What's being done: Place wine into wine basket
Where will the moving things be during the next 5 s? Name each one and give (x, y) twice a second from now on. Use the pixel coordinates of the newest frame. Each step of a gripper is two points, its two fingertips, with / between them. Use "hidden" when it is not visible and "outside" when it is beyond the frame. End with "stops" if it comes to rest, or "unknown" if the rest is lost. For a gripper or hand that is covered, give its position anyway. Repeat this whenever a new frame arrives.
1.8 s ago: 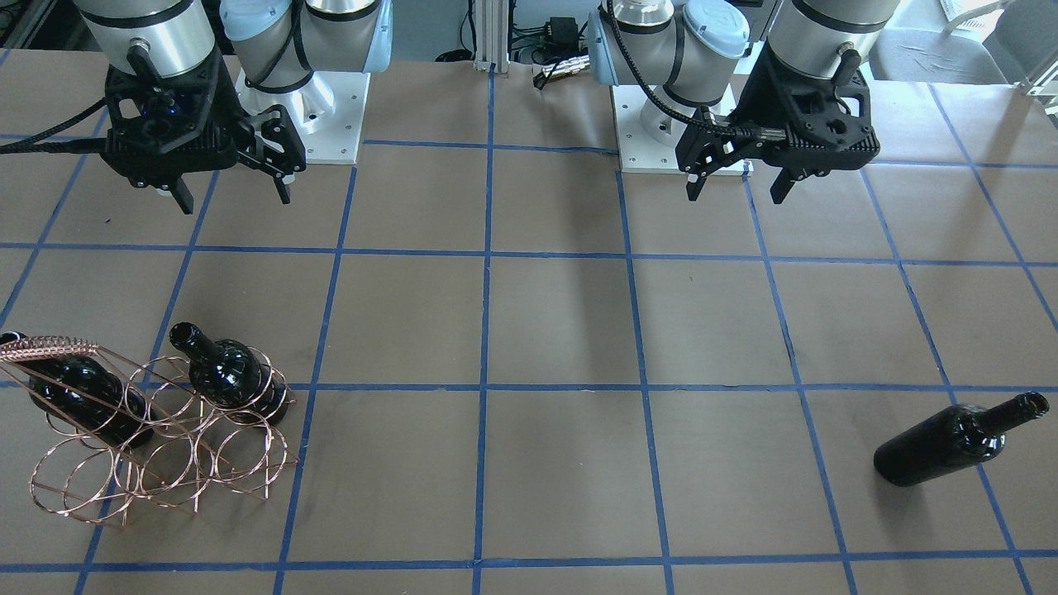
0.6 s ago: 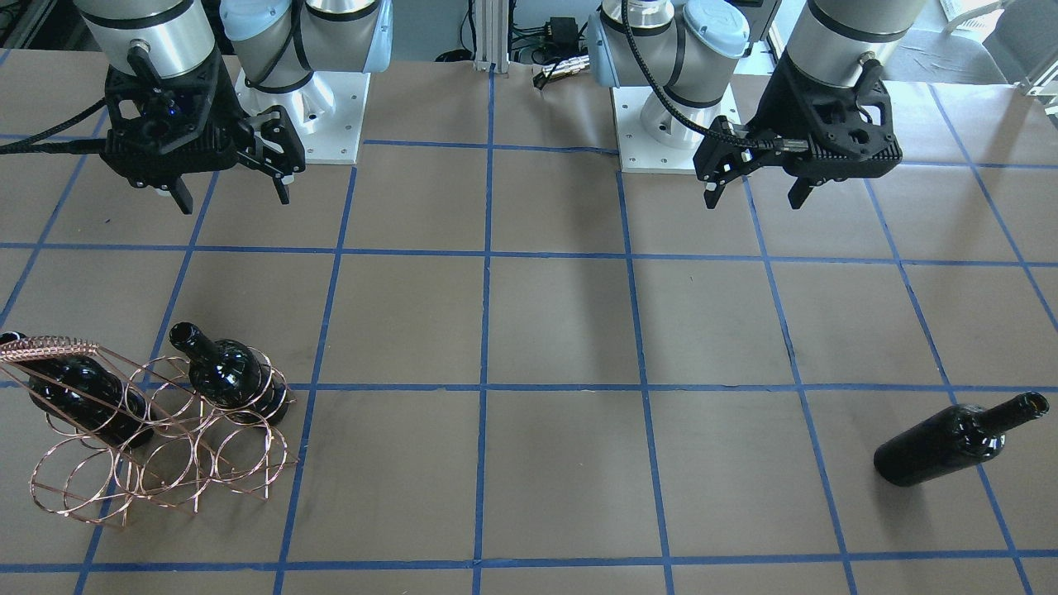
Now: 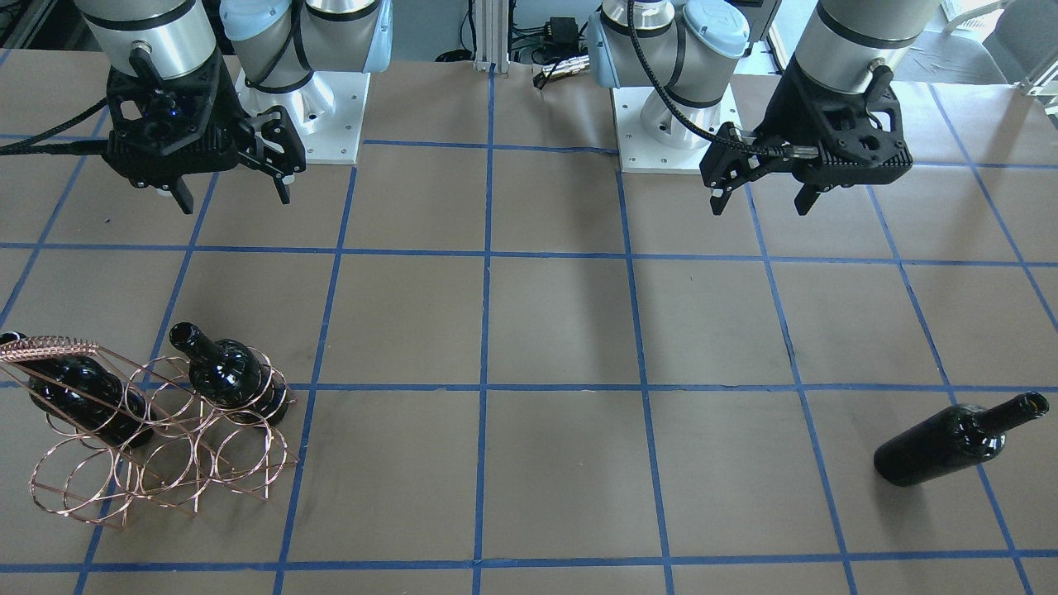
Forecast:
robot's left gripper: (797, 210)/(719, 210) (901, 236)/(821, 236) (1028, 265)/(948, 264) outside/(1006, 333) outside/(1008, 390) outside/(992, 411) (1051, 421)/(986, 421) (1039, 426)/(978, 426) (1013, 421)/(968, 420) (1014, 417)/(973, 416) (1009, 415)/(985, 414)

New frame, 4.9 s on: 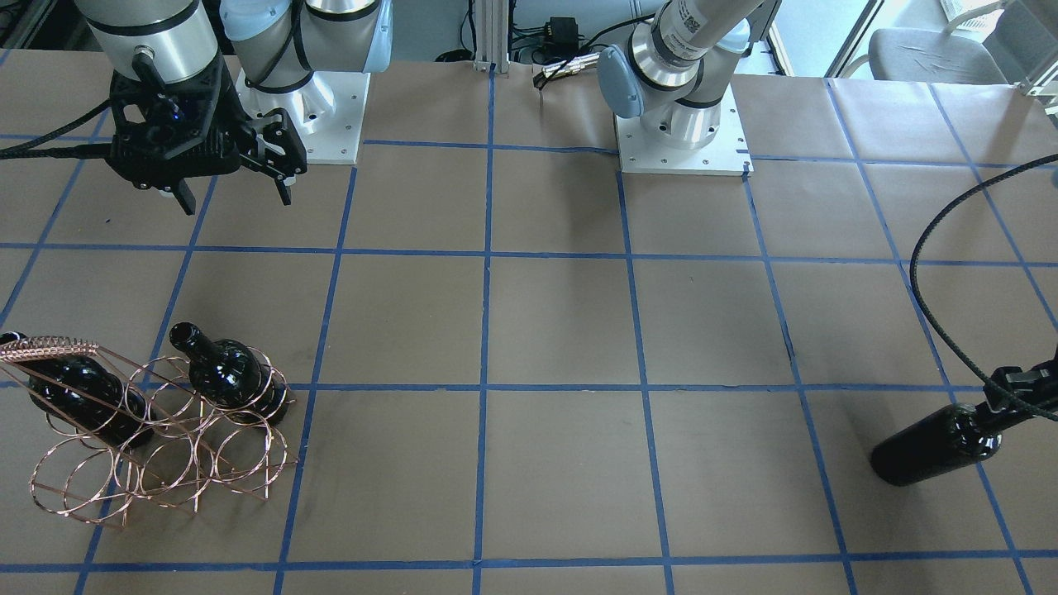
dark wine bottle: (947, 441) (891, 423) (834, 404) (718, 361) (614, 316) (593, 302) (580, 294) stops
robot's left gripper: (1009, 416)/(982, 416) (1014, 407)/(989, 406) (911, 384)/(885, 384) (751, 331)/(726, 329) (644, 286)/(619, 284) (611, 271)/(587, 268) (607, 272)/(584, 270) (623, 270)/(570, 264) (682, 272)/(605, 268) (829, 291)/(750, 296) (911, 270)/(833, 280)
robot's right gripper: (284, 197)/(195, 205) (285, 198)/(196, 206) (285, 198)/(197, 206) (285, 199)/(196, 206) (284, 199)/(196, 206) (285, 200)/(197, 208) (286, 200)/(198, 207) (280, 196)/(191, 202) (283, 197)/(194, 199) (328, 199)/(241, 200) (323, 204)/(235, 204)

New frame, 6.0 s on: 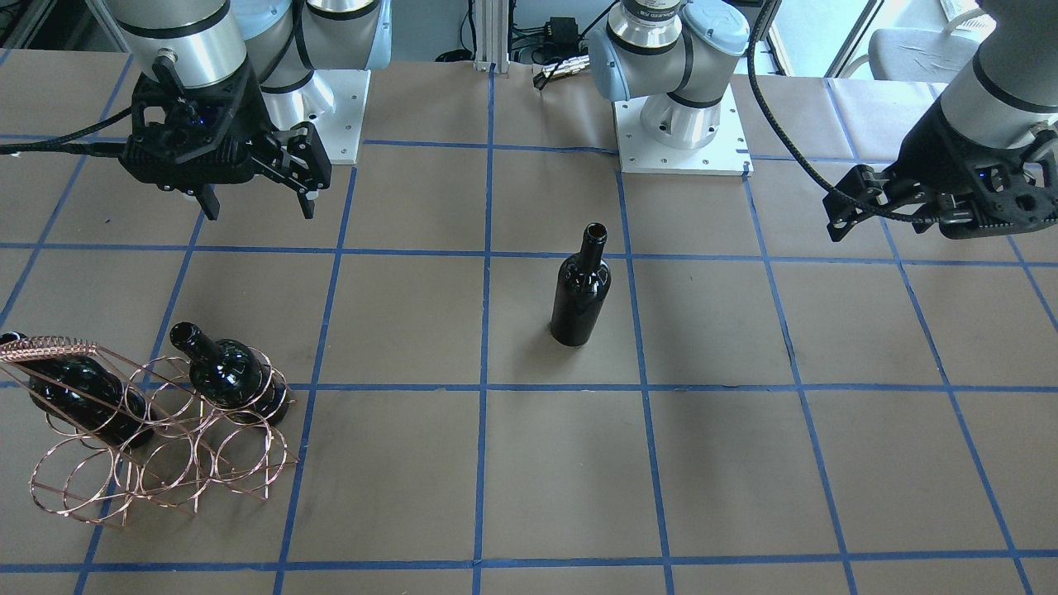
robot's left gripper: (912, 228)/(836, 236) (913, 224)/(836, 232) (945, 223)/(866, 234) (943, 218)/(864, 229) stops
robot's right gripper: (306, 211)/(218, 211) (307, 211)/(220, 209) (307, 214)/(221, 208) (314, 215)/(230, 211) (312, 213)/(227, 210) (305, 211)/(220, 206) (397, 206)/(313, 194) (585, 237)/(510, 222) (630, 254)/(560, 238) (622, 250)/(558, 236) (619, 251)/(559, 240)

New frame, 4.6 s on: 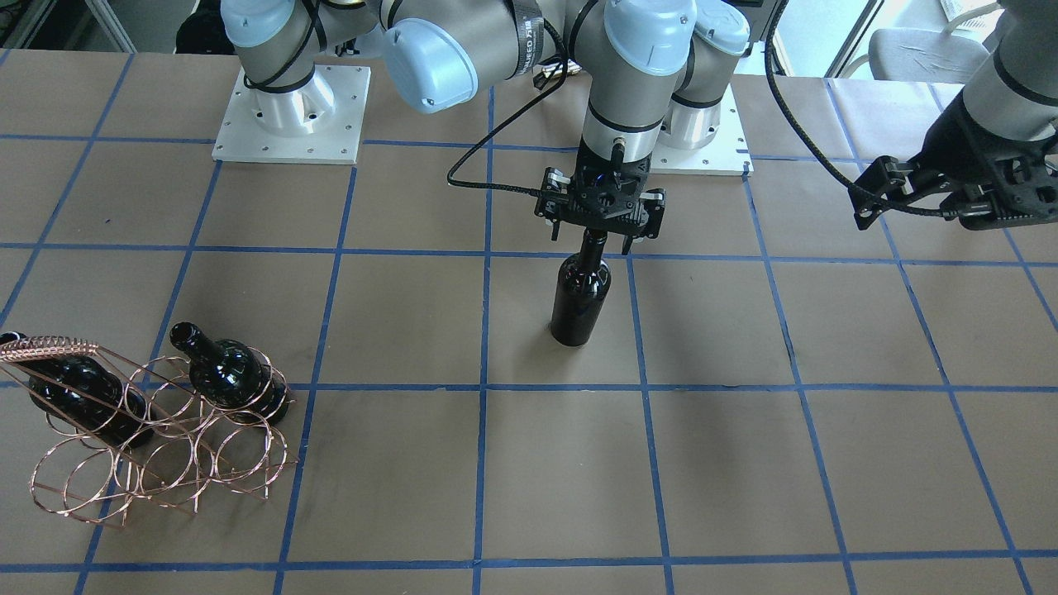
dark wine bottle: (580, 294) (580, 294) (581, 294) (582, 295) (583, 296) (528, 273) (425, 231) (322, 190) (218, 179) (171, 223) (129, 272)
robot's left gripper: (941, 214)/(862, 223) (939, 214)/(860, 223) (930, 217)/(851, 225) (926, 218)/(848, 224) (921, 214)/(844, 221) (921, 214)/(843, 221) (912, 216)/(835, 222) (880, 220)/(804, 223) (840, 218)/(762, 222) (813, 216)/(734, 217) (805, 212)/(725, 212)
robot's right gripper: (619, 250)/(556, 237) (619, 251)/(559, 240) (616, 254)/(562, 244) (607, 256)/(570, 250) (601, 256)/(578, 252) (598, 252)/(575, 248) (499, 191)/(473, 185) (338, 132)/(307, 127) (217, 114)/(182, 110) (112, 136)/(76, 133) (81, 208)/(44, 206)

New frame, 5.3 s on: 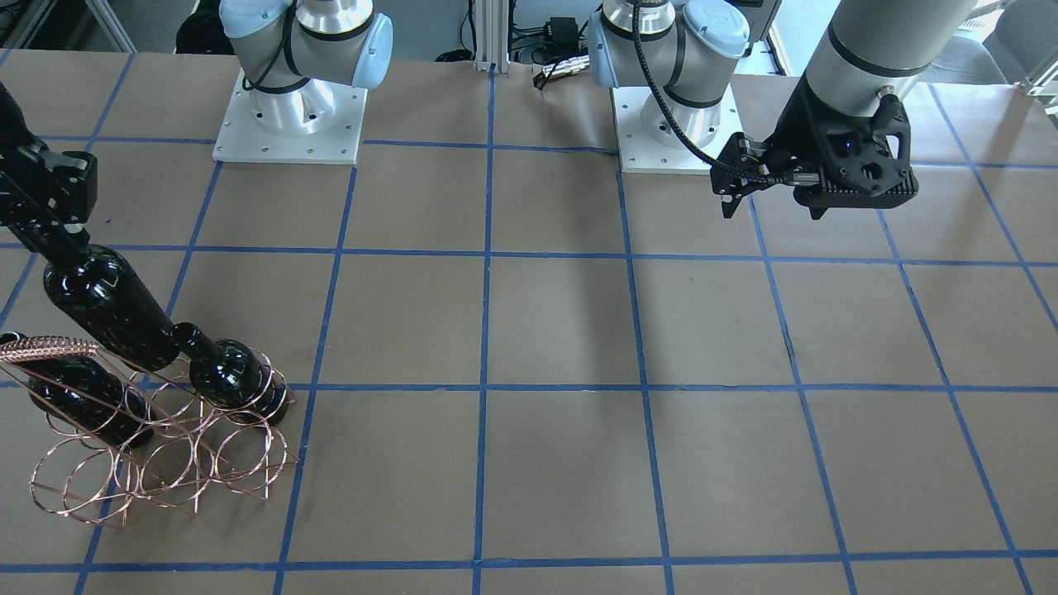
dark wine bottle: (104, 301) (108, 316) (112, 330) (118, 344) (129, 354) (140, 364) (149, 371) (157, 377) stops
robot's left gripper: (808, 213)/(728, 212) (818, 234)/(737, 233) (814, 218)/(734, 219) (813, 214)/(733, 214) stops
robot's right gripper: (74, 237)/(38, 235) (65, 267)/(29, 266) (69, 283)/(33, 282) (75, 293)/(40, 293) (79, 312)/(45, 312) (96, 319)/(64, 319) (112, 329)/(81, 329) (123, 339)/(93, 339) (139, 336)/(85, 336) (132, 306)/(39, 304) (232, 224)/(133, 220)

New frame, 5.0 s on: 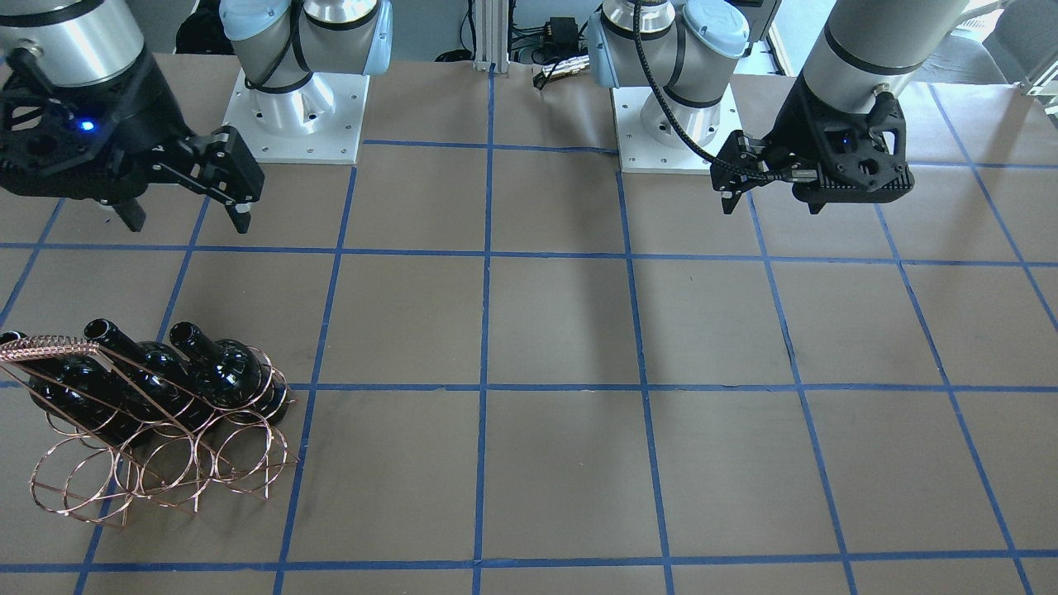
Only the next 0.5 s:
robot's right gripper: (235, 223)/(137, 219) (276, 214)/(181, 207)

